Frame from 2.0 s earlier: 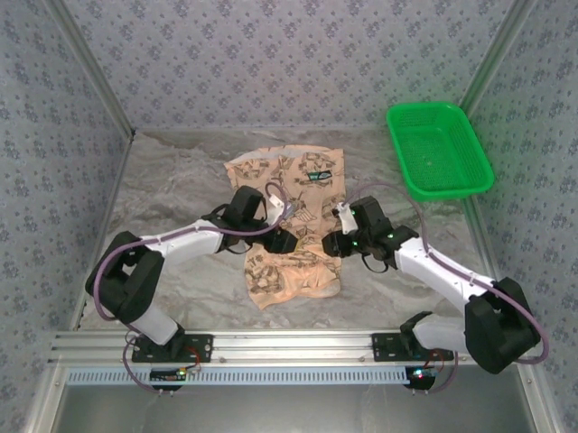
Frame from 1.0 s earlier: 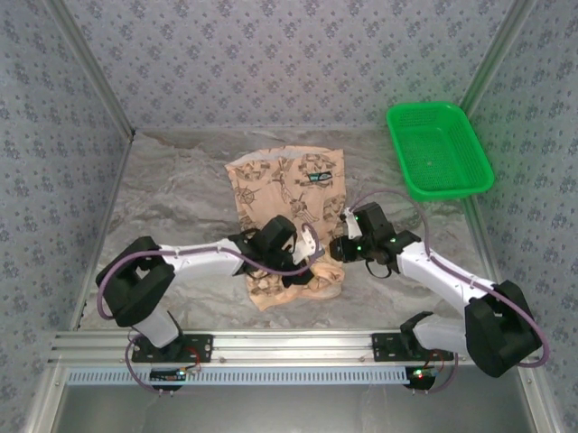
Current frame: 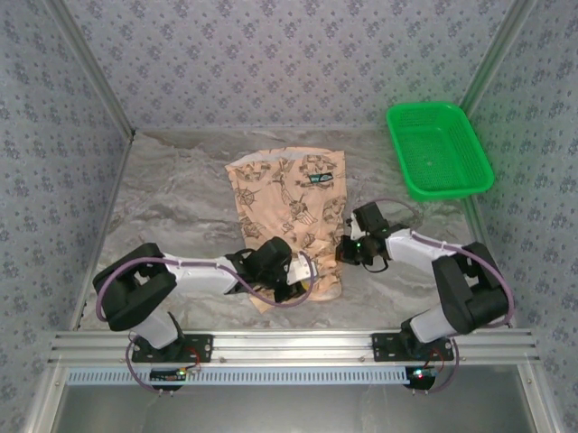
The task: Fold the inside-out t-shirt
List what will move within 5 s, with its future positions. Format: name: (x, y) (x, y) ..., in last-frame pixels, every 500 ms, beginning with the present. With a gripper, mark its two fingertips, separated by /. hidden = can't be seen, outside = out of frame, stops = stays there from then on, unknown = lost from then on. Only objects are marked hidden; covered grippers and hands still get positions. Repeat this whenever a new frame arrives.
robot's left gripper: (307, 289)/(307, 289) (310, 279)/(313, 289) (312, 266)/(315, 274) (316, 260)/(319, 268) (315, 245)/(317, 248) (319, 252)/(321, 255) (314, 245)/(314, 245) (312, 249)/(313, 249) (312, 251)/(312, 251) (312, 251)/(314, 253) (308, 238)/(313, 243)
robot's right gripper: (337, 258)/(337, 258) (332, 252)/(341, 253) (330, 269)/(336, 269) (327, 255)/(328, 255) (330, 249)/(339, 249) (330, 264)/(340, 264) (319, 268)/(324, 267) (325, 278)/(326, 278) (319, 266)/(328, 265) (307, 295)/(313, 293) (324, 262)/(336, 261)

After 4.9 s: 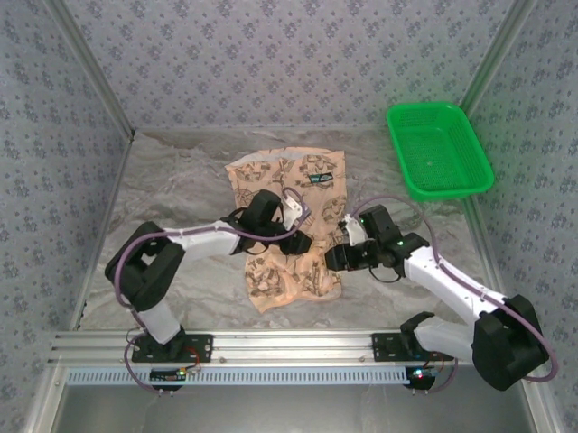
peach patterned t-shirt: (291, 221) (291, 221) (291, 221) (291, 221) (291, 221) (291, 221) (290, 220) (289, 216) (289, 210) (287, 205) (282, 200)
robot's left gripper: (308, 240)/(313, 244) (313, 278)/(318, 285) (317, 298)/(317, 298) (313, 265)/(314, 268) (280, 247)/(289, 255) (308, 247)/(315, 257) (341, 290)/(343, 305) (334, 264)/(334, 264) (327, 217)/(327, 217) (321, 208)/(321, 208) (279, 116)/(279, 116)
robot's right gripper: (324, 262)/(335, 261) (328, 258)/(331, 258) (339, 244)/(339, 244) (334, 228)/(334, 228) (360, 216)/(368, 220) (344, 256)/(357, 260) (365, 257)/(380, 264) (348, 263)/(362, 269) (296, 283)/(311, 284) (289, 278)/(289, 278) (315, 194)/(315, 194)

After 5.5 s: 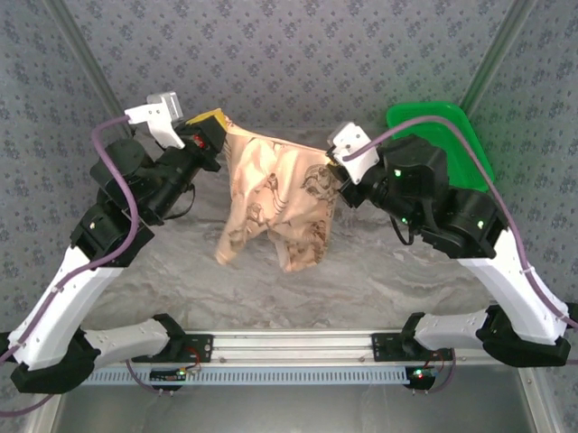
peach patterned t-shirt: (278, 195) (294, 188) (286, 109) (274, 163) (274, 190) (276, 200) (278, 209) (279, 214) (279, 214) (283, 231) (282, 235)
robot's left gripper: (219, 113)/(219, 113) (248, 96)/(248, 96) (237, 27)/(237, 27) (212, 212)/(223, 205) (209, 231)/(226, 221) (232, 212)/(243, 209) (269, 235)/(279, 235) (264, 246)/(278, 247) (283, 225)/(298, 227) (283, 222)/(283, 222) (280, 243)/(281, 243)
robot's right gripper: (332, 156)/(333, 155) (351, 104)/(351, 104) (358, 36)/(359, 35) (318, 228)/(328, 215) (297, 230)/(312, 219) (288, 247)/(294, 245) (321, 273)/(335, 269) (303, 230)/(315, 228) (307, 238)/(308, 238) (316, 267)/(316, 267) (295, 256)/(301, 251)

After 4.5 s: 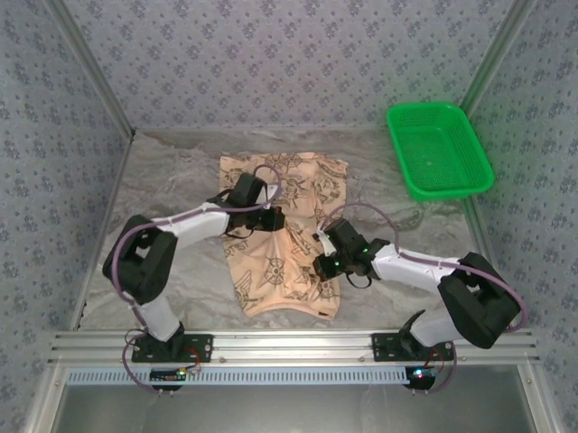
robot's left gripper: (283, 223)/(283, 223) (281, 242)/(281, 242) (286, 234)/(286, 234) (286, 238)/(286, 238) (272, 240)/(272, 240) (270, 241)/(277, 240) (277, 252)/(285, 251) (272, 247)/(283, 246) (286, 251)/(297, 255) (298, 244)/(298, 244) (304, 251)/(304, 251)
robot's right gripper: (316, 267)/(317, 267) (294, 255)/(300, 251) (287, 247)/(298, 242) (292, 246)/(295, 245) (288, 248)/(289, 247) (311, 269)/(316, 264) (297, 260)/(307, 253) (297, 261)/(298, 261) (317, 255)/(320, 254) (317, 254)/(326, 250) (313, 261)/(317, 248)

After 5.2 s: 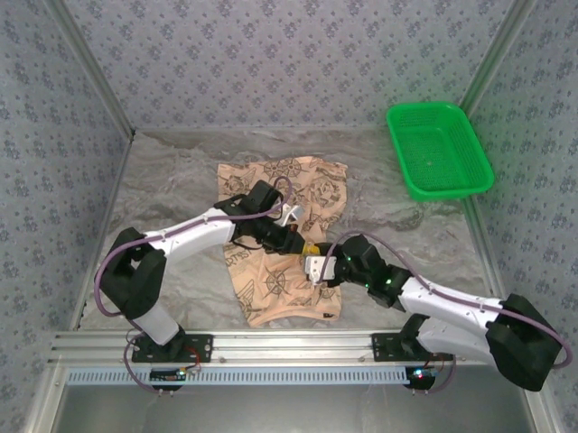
robot's left gripper: (306, 253)/(306, 253) (296, 249)/(299, 248) (278, 240)/(286, 240) (294, 247)/(300, 248) (297, 262)/(303, 268) (296, 266)/(299, 276) (301, 237)/(309, 247) (313, 240)/(315, 242) (308, 241)/(308, 241) (298, 240)/(298, 240) (297, 240)/(298, 241)
robot's right gripper: (310, 263)/(311, 250) (306, 259)/(306, 258) (303, 235)/(304, 235) (304, 244)/(304, 243) (303, 246)/(303, 246) (307, 238)/(310, 237) (339, 233)/(350, 229) (312, 271)/(319, 260) (316, 267)/(318, 255) (315, 280)/(315, 279) (320, 279)/(318, 268)

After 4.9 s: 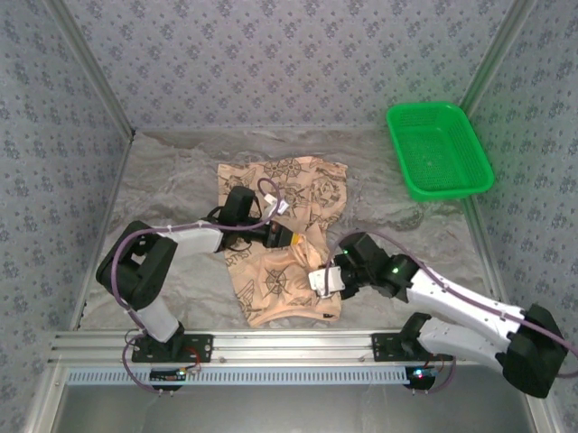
robot's left gripper: (297, 239)/(298, 239) (289, 245)/(294, 247) (292, 251)/(301, 256) (301, 245)/(309, 254) (299, 245)/(305, 254) (301, 249)/(301, 249) (292, 244)/(292, 244) (284, 260)/(284, 260) (271, 257)/(272, 257) (254, 267)/(257, 268) (240, 264)/(249, 263)
robot's right gripper: (321, 282)/(319, 275) (314, 269)/(315, 255) (323, 245)/(337, 243) (327, 245)/(342, 246) (332, 241)/(347, 242) (329, 243)/(344, 243) (302, 271)/(317, 266) (293, 274)/(302, 270) (277, 276)/(278, 275) (277, 291)/(286, 284) (281, 284)/(284, 281)

